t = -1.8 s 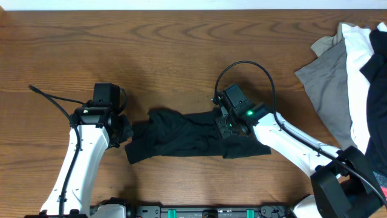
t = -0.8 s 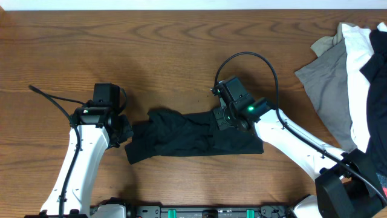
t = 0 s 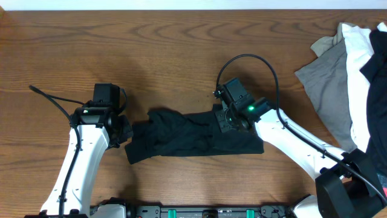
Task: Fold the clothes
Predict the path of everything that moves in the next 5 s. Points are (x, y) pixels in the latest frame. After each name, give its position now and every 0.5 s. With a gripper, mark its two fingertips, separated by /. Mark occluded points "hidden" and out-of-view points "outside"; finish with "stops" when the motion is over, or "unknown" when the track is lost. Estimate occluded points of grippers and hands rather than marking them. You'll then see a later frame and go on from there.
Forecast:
black garment: (193, 134) (193, 134) (193, 134) (193, 134) (193, 134) (196, 134) (169, 131) (165, 128) (178, 129) (185, 130) (186, 131)
robot's left gripper: (117, 137)/(119, 137) (117, 137)/(119, 136) (113, 139)/(127, 134) (131, 135)/(146, 131) (144, 140)/(156, 136) (151, 141)/(151, 140) (113, 123)/(114, 122) (119, 106)/(120, 106) (177, 119)/(177, 119) (197, 124)/(198, 125) (209, 133)/(216, 136)
robot's right gripper: (222, 118)/(229, 115) (227, 109)/(231, 108) (225, 119)/(231, 118) (224, 103)/(234, 100) (228, 106)/(237, 103) (229, 108)/(239, 105) (237, 108)/(247, 106) (243, 109)/(253, 107) stops

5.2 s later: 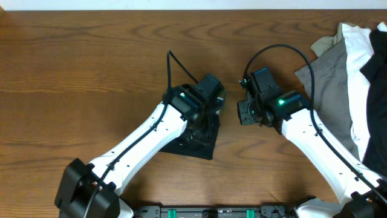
black garment: (186, 131) (186, 130) (186, 130) (186, 130) (186, 130) (186, 130) (193, 129) (197, 129) stops
robot's left gripper: (204, 134)/(211, 138) (156, 104)/(166, 106) (145, 108)/(155, 109) (149, 117)/(157, 118) (149, 116)/(158, 117) (153, 119)/(161, 119) (161, 118)/(169, 118) (162, 124)/(171, 125) stops
robot's right gripper: (243, 111)/(254, 109) (219, 112)/(231, 106) (191, 125)/(203, 115) (186, 129)/(197, 119) (179, 139)/(189, 127) (190, 133)/(191, 132) (219, 131)/(219, 131) (225, 130)/(228, 130) (216, 121)/(227, 117) (214, 114)/(223, 110) (215, 117)/(215, 117)

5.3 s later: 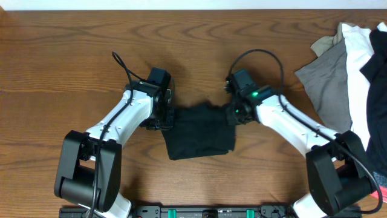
robot's left gripper: (162, 126)/(170, 127) (162, 128)/(169, 128) (164, 103)/(171, 104) (169, 107)/(175, 109) (172, 107)/(178, 109) (172, 107)/(178, 109) (174, 111)/(180, 113) (173, 112)/(179, 113) (173, 113)/(179, 115) stops
robot's right gripper: (235, 117)/(235, 117) (238, 116)/(242, 115) (233, 108)/(233, 108) (217, 115)/(217, 115) (213, 115)/(213, 115) (202, 119)/(202, 119) (187, 131)/(187, 131) (184, 138)/(184, 138) (185, 151)/(185, 151) (190, 152)/(190, 152) (195, 152)/(195, 152)

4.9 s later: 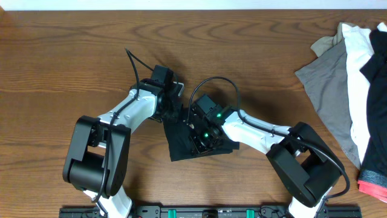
black garment: (200, 131) (199, 128) (197, 124) (197, 123) (195, 123) (194, 124) (195, 124) (196, 125) (197, 125) (196, 126) (139, 105)
robot's left gripper: (173, 115)/(179, 117) (171, 124)/(172, 124) (165, 128)/(167, 128) (164, 102)/(177, 103) (172, 111)/(182, 112) (169, 113)/(179, 113) (164, 119)/(176, 119) (163, 104)/(182, 104) (177, 108)/(192, 107) (190, 114)/(191, 114) (123, 97)/(124, 96)
robot's right gripper: (193, 152)/(193, 152) (205, 144)/(206, 144) (230, 131)/(231, 131) (227, 114)/(228, 113) (216, 124)/(217, 124) (221, 128)/(222, 128) (239, 119)/(242, 118) (245, 116)/(248, 115) (246, 118)/(249, 117) stops

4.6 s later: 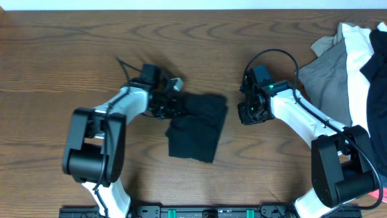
black garment: (196, 126) (125, 99) (96, 99) (96, 99) (96, 99) (96, 99) (92, 100) (88, 102) (85, 104) stops
robot's left gripper: (185, 112)/(186, 112) (107, 96)/(108, 96) (66, 106)/(82, 88) (94, 84)/(118, 74) (102, 85)/(125, 80) (125, 92)/(126, 92) (114, 121)/(114, 121) (121, 115)/(122, 115) (149, 91)/(168, 95) (144, 99)/(174, 105) (152, 107)/(183, 118)
robot's right gripper: (246, 119)/(249, 118) (247, 120)/(250, 120) (247, 121)/(250, 120) (247, 122)/(251, 121) (248, 122)/(251, 122) (248, 123)/(251, 122) (248, 123)/(251, 123) (248, 122)/(251, 122) (238, 99)/(267, 95) (255, 95)/(287, 93) (274, 119)/(308, 119)

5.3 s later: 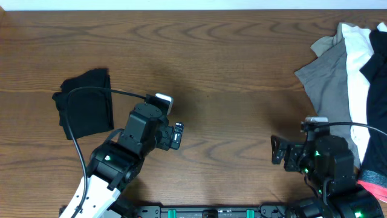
robot's left gripper: (152, 114)/(182, 124) (153, 114)/(182, 124) (153, 114)/(182, 124) (153, 114)/(182, 124) (153, 114)/(182, 124) (153, 114)/(182, 124) (153, 114)/(182, 124) (151, 116)/(181, 126) (105, 123)/(139, 123) (95, 143)/(129, 139) (99, 137)/(131, 133)
robot's right gripper: (275, 137)/(308, 138) (276, 148)/(309, 149) (280, 139)/(312, 140) (277, 123)/(308, 122) (272, 124)/(302, 122) stops

